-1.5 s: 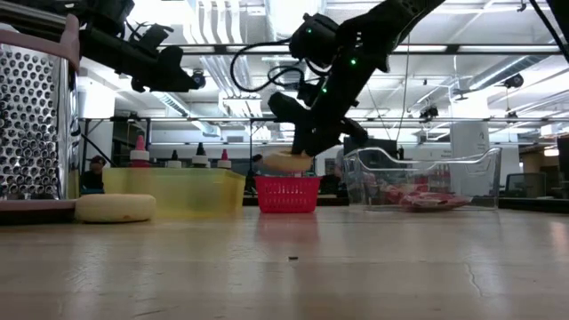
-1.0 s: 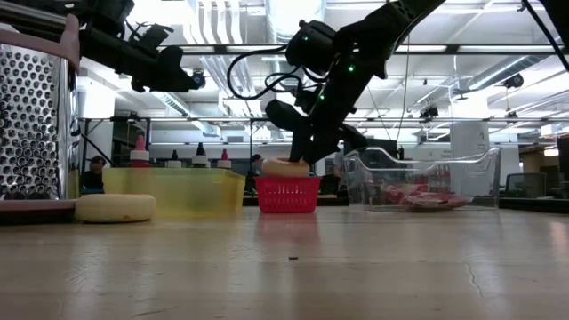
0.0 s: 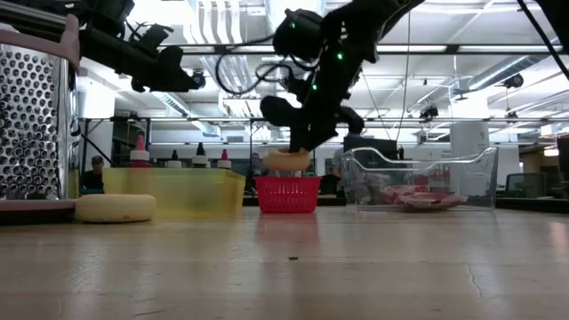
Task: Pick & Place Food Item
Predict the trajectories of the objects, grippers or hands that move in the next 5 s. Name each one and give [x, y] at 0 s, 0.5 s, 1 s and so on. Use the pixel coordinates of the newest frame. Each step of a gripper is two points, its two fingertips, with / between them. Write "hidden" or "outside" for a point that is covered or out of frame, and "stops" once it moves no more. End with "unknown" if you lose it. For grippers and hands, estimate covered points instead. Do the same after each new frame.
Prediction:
tan toy donut: [286, 160] [287, 168] [287, 176] [288, 185] [288, 190] stops
robot's right gripper: [291, 154]/[299, 154] [292, 157]/[295, 156] [291, 159]/[293, 158] [289, 182]/[291, 181] [288, 185]/[291, 184] [287, 186]/[292, 184] [285, 187]/[293, 183] [280, 170]/[289, 166] [269, 128]/[280, 127] [223, 94]/[243, 107] [190, 100]/[212, 123]

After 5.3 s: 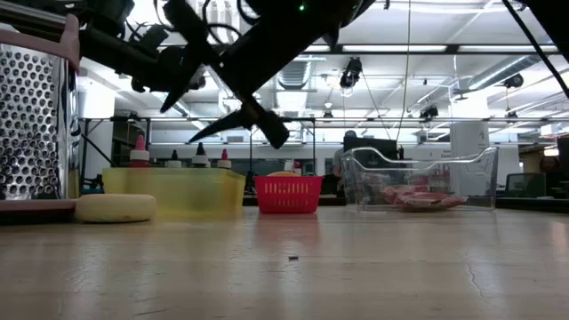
tan toy donut: [116, 208] [116, 208] [116, 208] [116, 208] [116, 208] [116, 208] [116, 208] [116, 207] [118, 201] [149, 172] [210, 150]
robot's right gripper: [166, 110]/[189, 136] [133, 140]/[159, 164] [133, 163]/[160, 185] [135, 169]/[162, 191] [127, 189]/[155, 211] [128, 190]/[153, 209] [134, 200]/[149, 211] [137, 202]/[146, 209] [134, 184]/[144, 191] [166, 155]/[176, 160] [226, 138]/[234, 141]

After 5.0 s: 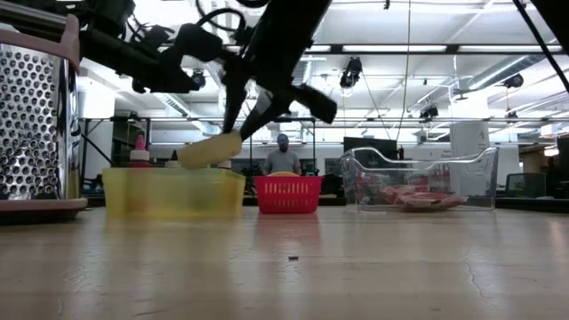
tan toy donut: [210, 150] [246, 125] [281, 141] [295, 148] [294, 153] [290, 164] [288, 173] [287, 174] [285, 173] stops
robot's right gripper: [226, 138]/[234, 141] [259, 115]/[265, 118] [289, 130]/[294, 131] [304, 135]/[307, 133] [292, 143]/[294, 141] [289, 154]/[290, 151] [293, 165]/[294, 162] [289, 167]/[290, 163] [285, 167]/[288, 158] [283, 163]/[286, 152] [281, 148]/[285, 135]

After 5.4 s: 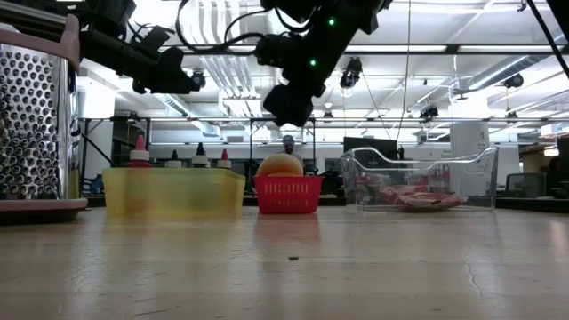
robot's left gripper: [191, 92]/[200, 89] [191, 92]/[200, 89] [191, 92]/[200, 89] [191, 92]/[200, 89] [191, 92]/[200, 89] [191, 92]/[200, 89] [191, 92]/[200, 89] [191, 92]/[200, 89] [191, 92]/[200, 89] [193, 87]/[202, 82] [178, 71]/[181, 63]
robot's right gripper: [279, 123]/[286, 113] [256, 98]/[265, 95] [226, 73]/[236, 76] [222, 59]/[228, 66] [251, 75]/[256, 81] [314, 52]/[313, 58] [371, 57]/[368, 63] [399, 72]/[395, 76] [395, 99]/[391, 101] [395, 94]/[391, 98] [403, 71]/[396, 77]

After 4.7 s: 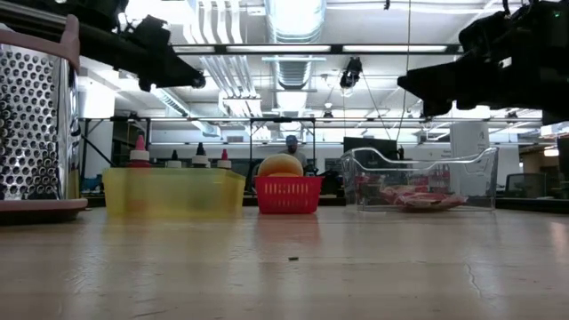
metal grater with pink trim: [37, 120] [34, 119] [30, 118] [27, 117] stops
robot's left gripper: [197, 83]/[202, 77] [162, 61]/[163, 52] [151, 87]/[152, 82] [150, 94]/[152, 91] [149, 102]/[151, 100] [149, 102]/[151, 100] [149, 101]/[151, 99] [150, 100]/[151, 98] stops
robot's right gripper: [402, 78]/[395, 83] [404, 68]/[397, 75] [416, 49]/[406, 56] [430, 33]/[418, 41] [435, 30]/[422, 39] [457, 18]/[439, 27] [441, 29]/[428, 38] [467, 23]/[454, 32] [490, 5]/[472, 16] [487, 10]/[469, 20] [487, 10]/[469, 20]

